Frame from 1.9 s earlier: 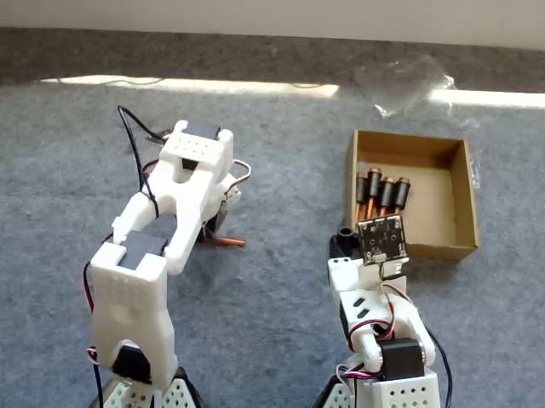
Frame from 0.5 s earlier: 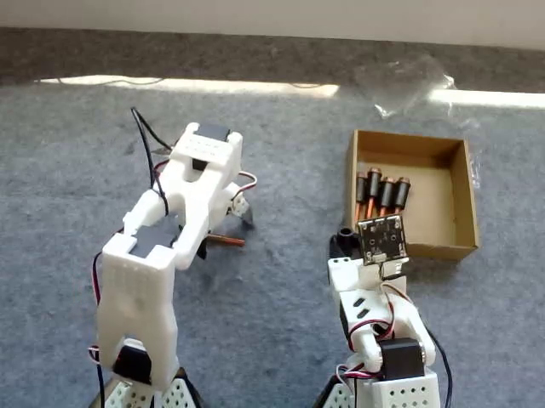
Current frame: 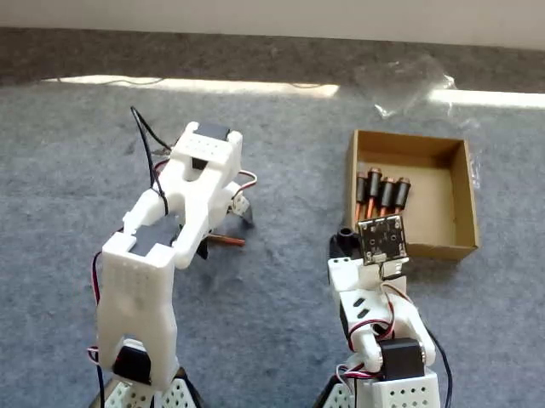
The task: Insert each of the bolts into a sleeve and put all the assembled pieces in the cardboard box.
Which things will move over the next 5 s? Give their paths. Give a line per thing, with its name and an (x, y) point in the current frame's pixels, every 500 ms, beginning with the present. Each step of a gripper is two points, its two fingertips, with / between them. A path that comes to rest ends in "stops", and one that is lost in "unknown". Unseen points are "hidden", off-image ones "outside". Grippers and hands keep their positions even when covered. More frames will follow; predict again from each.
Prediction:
copper bolt: (218, 239) (218, 239) (218, 239) (218, 239) (218, 239) (214, 242) (208, 245) (203, 249) hidden hidden hidden
left gripper: (205, 259)/(254, 227) (202, 258)/(248, 223) (198, 251)/(231, 226) (193, 250)/(215, 232) (192, 251)/(213, 234) (193, 248)/(211, 235) (193, 244)/(209, 236) (193, 240)/(207, 237) (190, 235)/(204, 234) (186, 230)/(199, 230) (182, 225)/(195, 226)

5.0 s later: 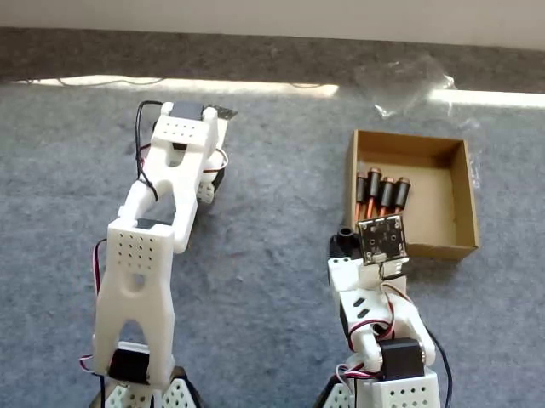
copper bolt: hidden hidden hidden hidden hidden hidden (181, 222) hidden hidden hidden (198, 160)
black sleeve: (345, 240) (345, 240) (345, 240) (345, 240) (343, 240) (336, 242) (329, 244) (299, 235) (274, 228) (266, 230) (257, 231)
left gripper: (182, 225)/(195, 226) (182, 223)/(194, 225) (182, 221)/(195, 223) (183, 218)/(195, 220) (183, 215)/(196, 217) (181, 208)/(194, 212) (180, 202)/(192, 207) (174, 206)/(187, 212) (170, 204)/(184, 210) (178, 181)/(194, 186) (185, 157)/(204, 161)
right gripper: (334, 237)/(354, 235) (334, 237)/(354, 235) (334, 237)/(354, 235) (334, 237)/(354, 235) (332, 238)/(353, 236) (325, 239)/(345, 236) (317, 241)/(338, 236) (287, 232)/(308, 225) (261, 225)/(283, 217) (253, 227)/(274, 218) (244, 229)/(265, 220)

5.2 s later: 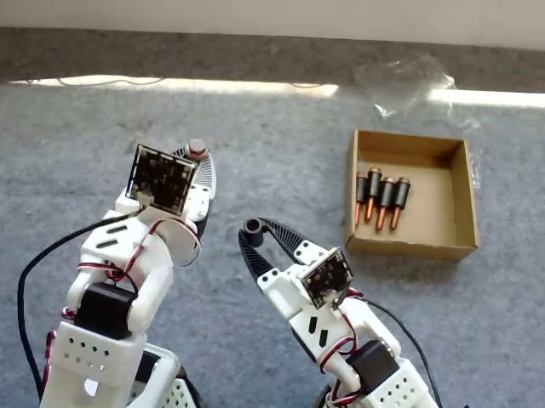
copper bolt: (198, 160) (204, 152) (237, 164) (255, 177) (267, 191) (259, 191) (254, 192) (258, 200) (260, 211) (260, 219) (261, 227)
left gripper: (188, 148)/(208, 151) (192, 144)/(214, 140) (225, 155)/(250, 154) (244, 166)/(269, 168) (257, 180)/(280, 184) (249, 179)/(274, 183) (244, 180)/(269, 183) (248, 187)/(271, 191) (250, 197)/(273, 201) (249, 197)/(276, 204) (249, 197)/(279, 207)
right gripper: (241, 230)/(261, 220) (250, 224)/(272, 216) stops

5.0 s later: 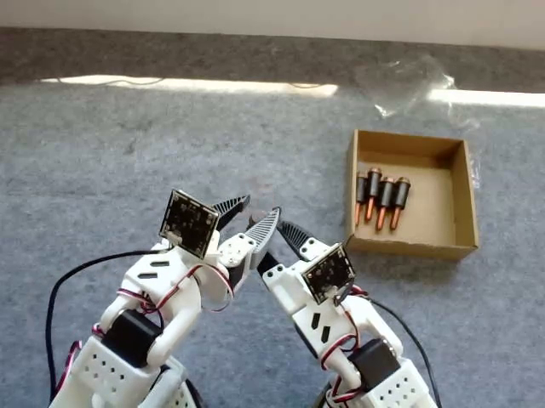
copper bolt: (261, 227) (261, 230) (267, 235) (310, 226) (352, 203) (381, 186) hidden (417, 210) hidden (416, 212) (416, 212)
black sleeve: (262, 229) (262, 231) (267, 235) (310, 227) (352, 203) (381, 185) hidden (419, 201) hidden hidden (416, 202)
left gripper: (249, 197)/(279, 207) (218, 170)/(253, 177) (142, 169)/(147, 169) (135, 193)/(141, 192) (147, 219)/(152, 219) (154, 247)/(160, 247) (157, 269)/(162, 269) (158, 277)/(163, 277) stops
right gripper: (250, 227)/(272, 218) (250, 227)/(272, 217) (255, 229)/(276, 221) (298, 222)/(320, 216) (338, 198)/(364, 195) (384, 182)/(408, 182) (417, 187)/(436, 190) (412, 197)/(430, 199) (404, 195)/(426, 197) (391, 180)/(416, 179) (385, 164)/(409, 163)

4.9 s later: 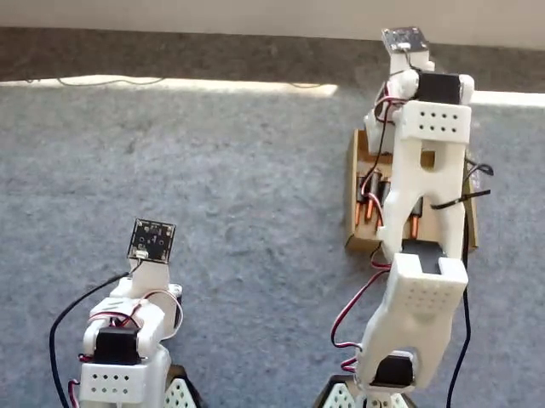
left gripper: (158, 277)/(163, 277) (155, 275)/(160, 275) (155, 275)/(160, 275) (155, 275)/(160, 275) (155, 275)/(160, 275) (155, 275)/(160, 275) (152, 275)/(157, 275) (146, 275)/(152, 275) stops
right gripper: (385, 164)/(410, 163) (384, 161)/(406, 160) (372, 187)/(386, 184) (398, 230)/(406, 229) (385, 243)/(391, 242) (378, 240)/(383, 239) (362, 252)/(367, 251) (345, 270)/(350, 268) (351, 273)/(356, 272) (355, 285)/(360, 284) (355, 285)/(360, 284)

